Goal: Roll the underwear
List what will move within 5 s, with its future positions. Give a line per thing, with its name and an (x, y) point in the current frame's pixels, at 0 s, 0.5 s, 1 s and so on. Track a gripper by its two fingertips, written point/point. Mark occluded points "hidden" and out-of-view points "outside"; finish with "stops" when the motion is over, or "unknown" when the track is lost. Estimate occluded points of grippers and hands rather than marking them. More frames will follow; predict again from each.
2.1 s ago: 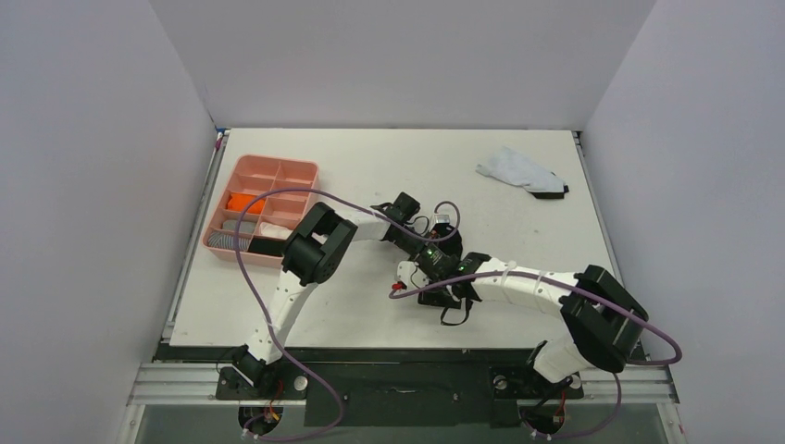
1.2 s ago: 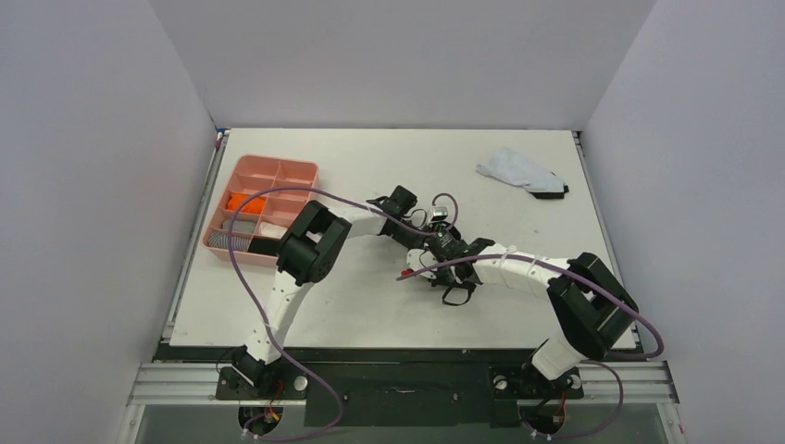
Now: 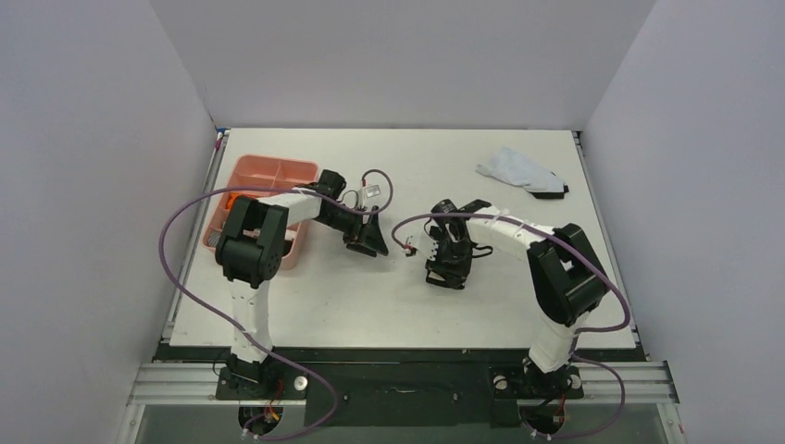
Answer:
robot's left gripper: (378, 256)/(389, 254) (379, 259)/(390, 280) (423, 271)/(425, 305) (429, 268)/(429, 302) (435, 272)/(434, 304) (440, 279)/(440, 293) (443, 288)/(443, 289) (450, 289)/(450, 290) stops
robot's right gripper: (453, 288)/(453, 286) (450, 290)/(450, 289) (451, 296)/(451, 296) (451, 298)/(451, 297) (452, 297)/(452, 297) (452, 297)/(453, 297) (454, 298)/(455, 297) (457, 283)/(460, 280) (476, 260)/(482, 255) (491, 267)/(499, 260) (468, 283)/(477, 267)

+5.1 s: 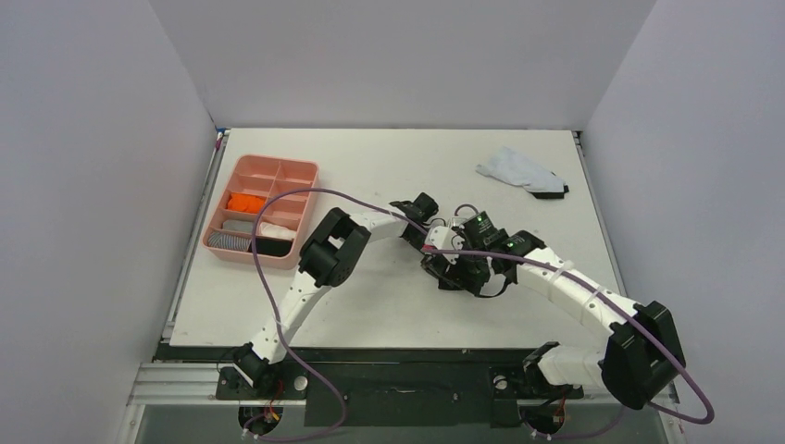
robot's left gripper: (454, 287)/(454, 287) (454, 286)/(454, 286) (453, 285)/(454, 285) (442, 280)/(449, 274) (418, 266)/(428, 258) (398, 270)/(407, 268) (408, 264)/(415, 289) (435, 272)/(433, 307) (442, 278)/(439, 310) (449, 288)/(448, 299) (452, 293)/(452, 295)
robot's right gripper: (462, 285)/(470, 268) (462, 293)/(468, 275) (465, 283)/(466, 280) (462, 282)/(463, 279) (454, 281)/(455, 278) (454, 279)/(455, 277) (455, 296)/(456, 295) (458, 302)/(459, 301) (460, 302)/(461, 301) (462, 302)/(463, 302) (465, 301)/(467, 299)

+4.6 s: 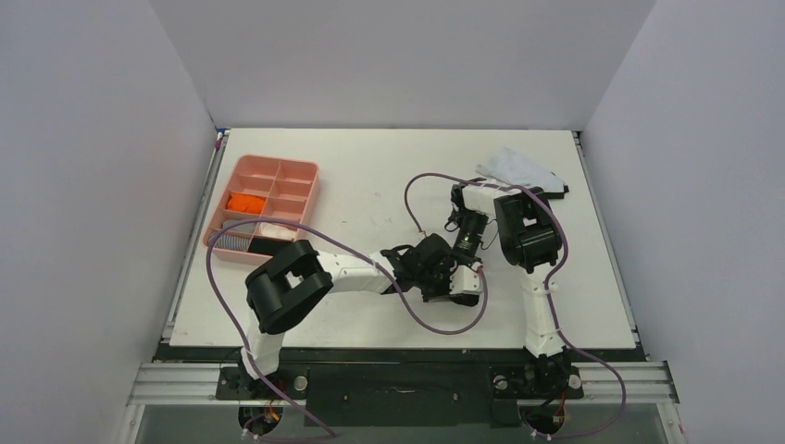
robot's right gripper: (463, 302)/(464, 302) (466, 296)/(469, 294) (473, 281)/(477, 277) (488, 268)/(493, 263) (493, 270)/(502, 262) (476, 279)/(486, 264) (467, 291)/(476, 269) (465, 298)/(471, 275) (466, 297)/(470, 275) (468, 293)/(471, 277) (468, 287)/(469, 283)

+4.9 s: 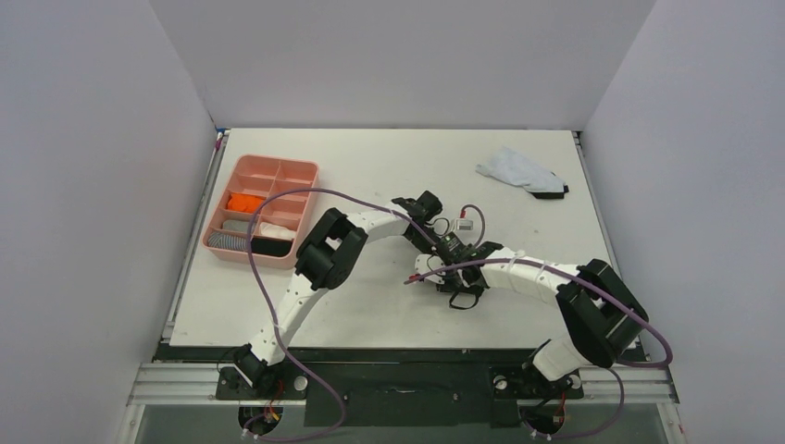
robot's left gripper: (451, 289)/(452, 289) (433, 273)/(439, 272) (426, 268)/(433, 267) (421, 265)/(426, 268) (396, 261)/(401, 260) (381, 265)/(386, 262) (374, 264)/(382, 265) (370, 258)/(382, 267) (411, 260)/(419, 288) (429, 258)/(434, 292) (434, 259)/(438, 292)
robot's right gripper: (469, 287)/(469, 284) (453, 280)/(455, 274) (446, 276)/(447, 271) (443, 275)/(444, 270) (453, 279)/(455, 274) (456, 279)/(458, 274) (459, 280)/(461, 275) (459, 278)/(461, 274) (458, 279)/(460, 275) (458, 287)/(460, 284) (460, 301)/(462, 299)

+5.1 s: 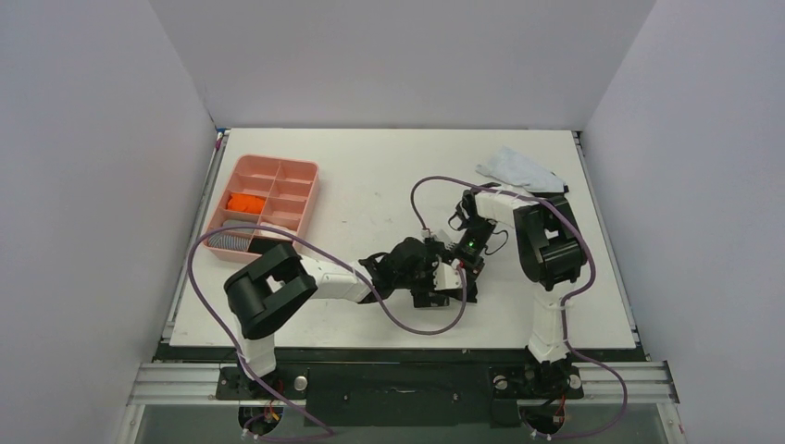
robot's left gripper: (438, 261)/(441, 295) (444, 265)/(446, 299) (450, 278)/(448, 313) (457, 278)/(455, 313) (459, 279)/(457, 308) (458, 277)/(459, 304) (460, 275)/(460, 301) (462, 284)/(462, 298) (462, 286)/(462, 297) (461, 287)/(460, 296) (444, 279)/(444, 287)
robot's right gripper: (460, 301)/(462, 299) (464, 306)/(466, 305) (467, 306)/(468, 305) (467, 306)/(469, 304) (469, 307)/(470, 306) (469, 306)/(470, 305) (470, 305)/(470, 304) (470, 305)/(471, 304) (470, 305)/(471, 304) (469, 305)/(472, 303) (470, 276)/(479, 268)

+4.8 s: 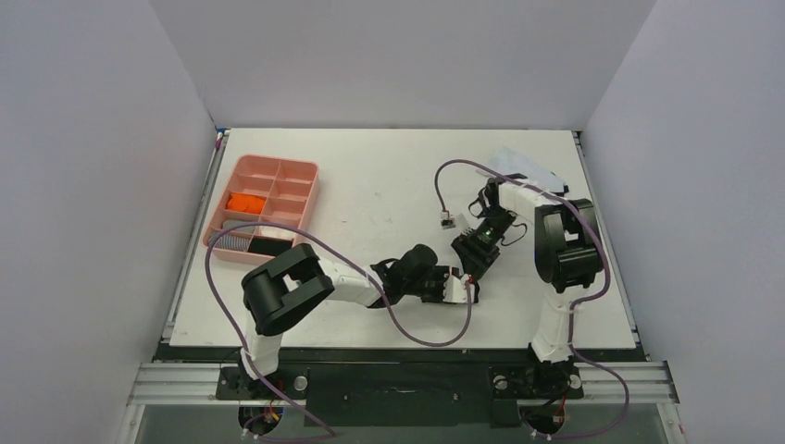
black underwear: (461, 292) (436, 277) (408, 247) (322, 194) (293, 195) (292, 200) (294, 207) stops
robot's left gripper: (453, 284)/(452, 293) (429, 273)/(429, 280) (396, 242)/(396, 249) (310, 191)/(311, 198) (282, 192)/(283, 198) (284, 196)/(284, 202) (290, 204)/(289, 210) (291, 206)/(290, 212) (290, 208)/(289, 214) (290, 197)/(287, 215) (286, 194)/(283, 215)
robot's right gripper: (468, 289)/(475, 282) (476, 256)/(488, 247) (477, 250)/(492, 240) (467, 254)/(480, 242) (465, 256)/(479, 244) stops

